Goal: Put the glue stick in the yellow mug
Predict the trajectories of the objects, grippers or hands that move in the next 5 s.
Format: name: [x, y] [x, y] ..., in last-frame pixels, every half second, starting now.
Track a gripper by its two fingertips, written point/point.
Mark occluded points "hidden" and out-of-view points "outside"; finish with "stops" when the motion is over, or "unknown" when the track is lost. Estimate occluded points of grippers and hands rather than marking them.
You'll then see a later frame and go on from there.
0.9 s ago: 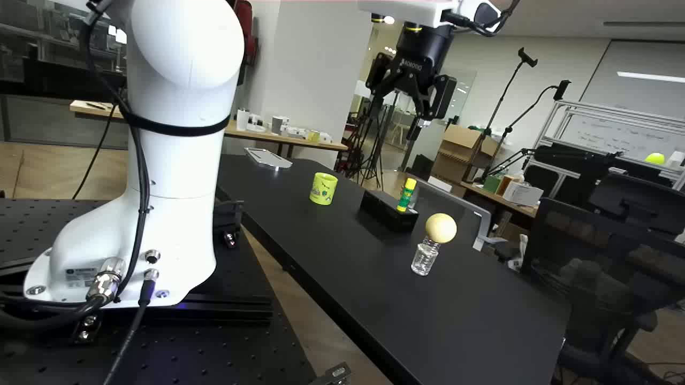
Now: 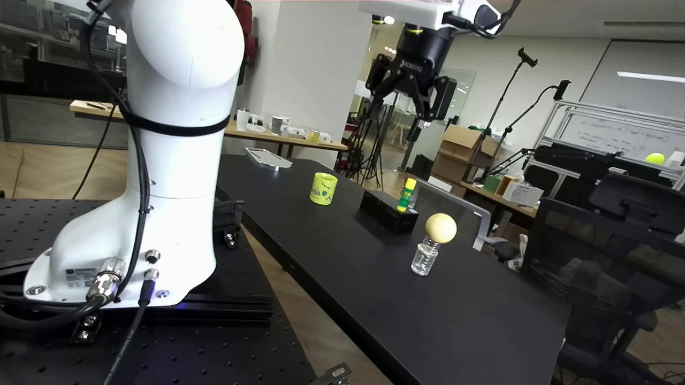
black two-finger gripper: [368, 129]/[411, 141] [375, 140]/[419, 151] [382, 150]/[427, 161] [386, 156]/[430, 167] [388, 159]/[430, 170] [392, 164]/[431, 174] [396, 168]/[432, 178] [395, 172]/[428, 182] [398, 178]/[427, 186] [399, 182]/[427, 190] [402, 186]/[417, 191]

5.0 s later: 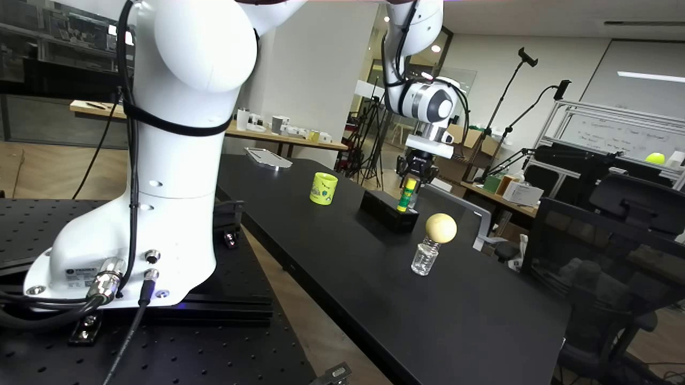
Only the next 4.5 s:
green and yellow glue stick: [407, 195] [408, 188] [382, 169] [355, 151] [354, 152] [348, 155] [338, 160] [331, 167] [327, 176] [323, 184]
black two-finger gripper: [402, 186]/[417, 191] [405, 177]/[417, 180] [378, 158]/[391, 162] [351, 139]/[365, 143] [350, 140]/[364, 145] [345, 144]/[358, 148] [336, 149]/[346, 153] [329, 155]/[339, 159] [324, 162]/[337, 167] [320, 168]/[335, 173]

